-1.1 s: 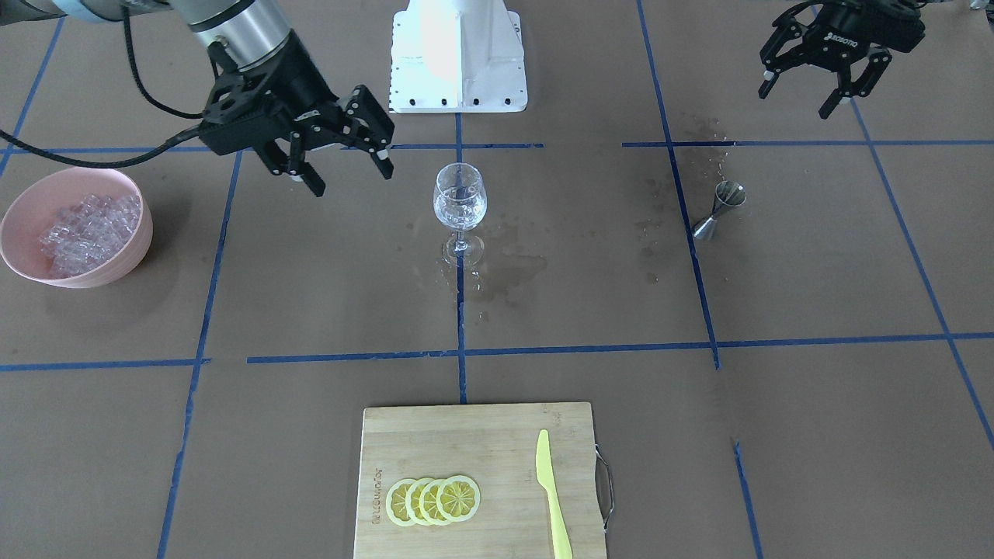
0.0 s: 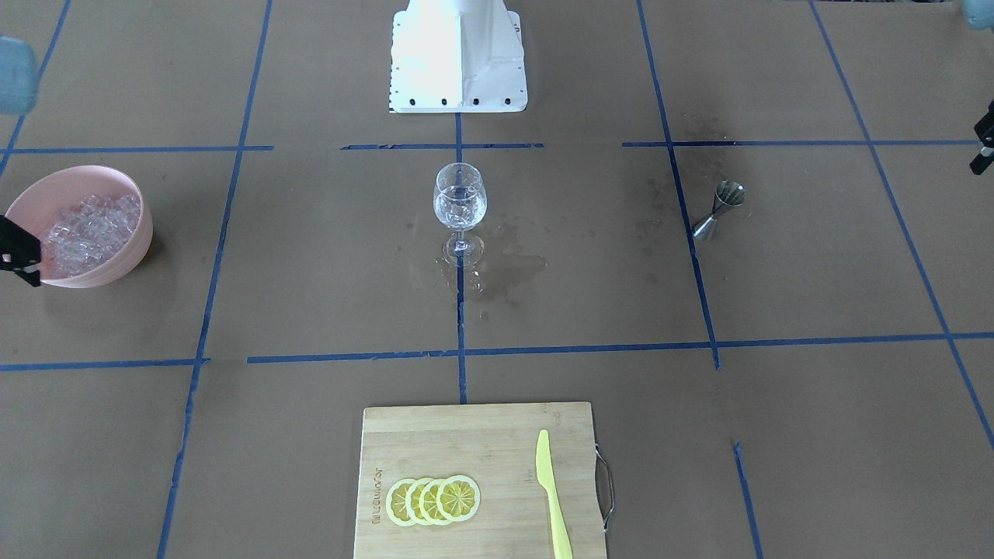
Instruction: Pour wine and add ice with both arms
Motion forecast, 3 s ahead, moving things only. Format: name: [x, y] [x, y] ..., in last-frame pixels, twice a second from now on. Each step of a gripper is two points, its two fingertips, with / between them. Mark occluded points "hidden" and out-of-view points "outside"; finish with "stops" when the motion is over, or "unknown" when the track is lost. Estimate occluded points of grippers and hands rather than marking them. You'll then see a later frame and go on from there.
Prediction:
robot's left gripper: outside/[980, 169] outside outside outside outside outside outside
robot's right gripper: [44, 283]/outside outside outside outside outside stops

